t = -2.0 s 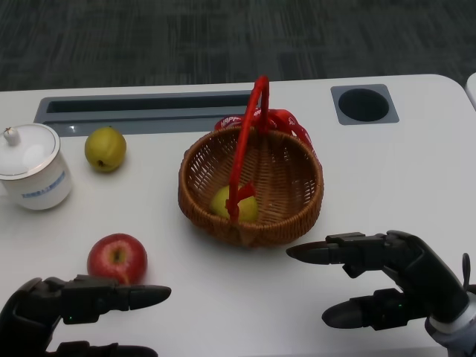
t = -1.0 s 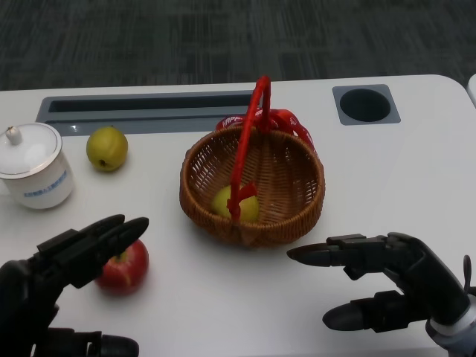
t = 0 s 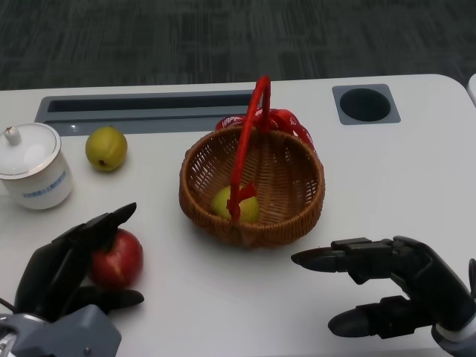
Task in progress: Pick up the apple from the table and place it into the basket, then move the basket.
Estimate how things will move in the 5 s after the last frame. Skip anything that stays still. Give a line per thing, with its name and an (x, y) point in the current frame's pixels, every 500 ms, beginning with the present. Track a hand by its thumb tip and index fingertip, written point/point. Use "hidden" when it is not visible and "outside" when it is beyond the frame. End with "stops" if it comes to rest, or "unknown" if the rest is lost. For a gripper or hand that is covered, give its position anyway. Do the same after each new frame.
red apple: (114, 259) (117, 256) (132, 246) (145, 206) (163, 182) (188, 182) (212, 182) (219, 184) (222, 186) stops
left robot hand: (143, 298)/(135, 205) (146, 294)/(130, 202) (163, 282)/(144, 192) (180, 243)/(156, 150) (196, 219)/(173, 126) (212, 220)/(199, 130) (227, 221)/(225, 134) (228, 207)/(224, 103) (225, 189)/(215, 63) (188, 212)/(177, 84) (165, 246)/(162, 127)
right robot hand: (329, 326)/(292, 259) (334, 329)/(296, 263) (335, 331)/(296, 266) (333, 329)/(295, 266) (333, 330)/(294, 268) (333, 334)/(295, 272) (334, 338)/(297, 277) (334, 337)/(297, 278) (333, 336)/(297, 279) (345, 269)/(307, 219) (338, 242)/(293, 190)

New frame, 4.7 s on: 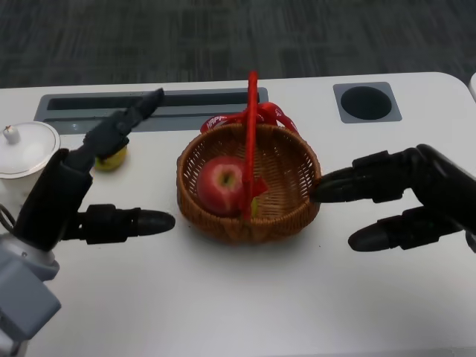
red apple: (225, 186) (224, 186) (226, 185) (241, 187) (239, 192) (213, 186) (230, 159) (248, 141) (264, 152) (258, 160) (264, 164)
wicker basket with red handle: (248, 180) (248, 180) (248, 179) (251, 178) (241, 176) (228, 170) (234, 166) (238, 163) (237, 164) (234, 164) (242, 159)
yellow-green pear: (234, 205) (234, 205) (235, 204) (239, 203) (232, 200) (220, 194) (224, 186) (230, 181) (235, 184) (225, 187) (227, 184)
left robot hand: (174, 222)/(162, 92) (159, 263)/(163, 151) (154, 288)/(167, 188) (164, 296)/(177, 200) (174, 307)/(182, 212) (180, 314)/(184, 219) (181, 316)/(184, 222) (182, 319)/(183, 226) (183, 325)/(181, 233) (188, 335)/(183, 242) (191, 346)/(184, 253)
right robot hand: (350, 242)/(310, 196) (330, 241)/(281, 187) (327, 243)/(270, 191) (339, 249)/(278, 210) (321, 237)/(267, 212) (298, 215)/(251, 205) (299, 214)/(256, 202) (298, 218)/(258, 200) (292, 232)/(248, 201) (282, 230)/(245, 199) (282, 227)/(249, 194)

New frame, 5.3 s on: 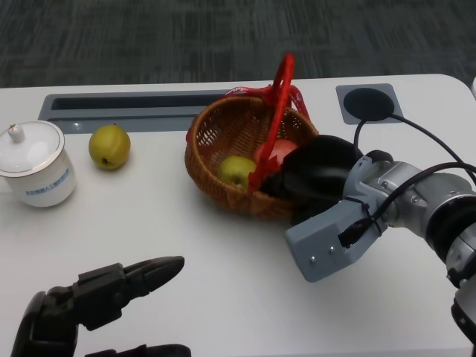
red apple: (280, 164) (325, 146) (388, 136) (408, 135) (398, 135) (391, 135) stops
wicker basket with red handle: (257, 153) (304, 132) (370, 122) (393, 121) (385, 124) (380, 125) stops
yellow-green pear: (239, 175) (283, 151) (347, 138) (369, 135) (356, 130) (348, 127) stops
left robot hand: (190, 353)/(184, 261) (186, 356)/(184, 292) (178, 356)/(178, 339) (182, 356)/(184, 351) (189, 356)/(193, 331) (189, 353)/(195, 307) (180, 341)/(186, 279) (172, 330)/(178, 252) (166, 320)/(172, 231) (164, 311)/(172, 223) (164, 305)/(173, 217)
right robot hand: (290, 223)/(260, 188) (325, 202)/(301, 163) (365, 180)/(359, 144) (376, 178)/(374, 144) (362, 177)/(351, 123) (348, 192)/(327, 125) (336, 230)/(303, 159) (323, 269)/(279, 194) (308, 295)/(258, 220) (295, 298)/(250, 225) (292, 294)/(254, 222)

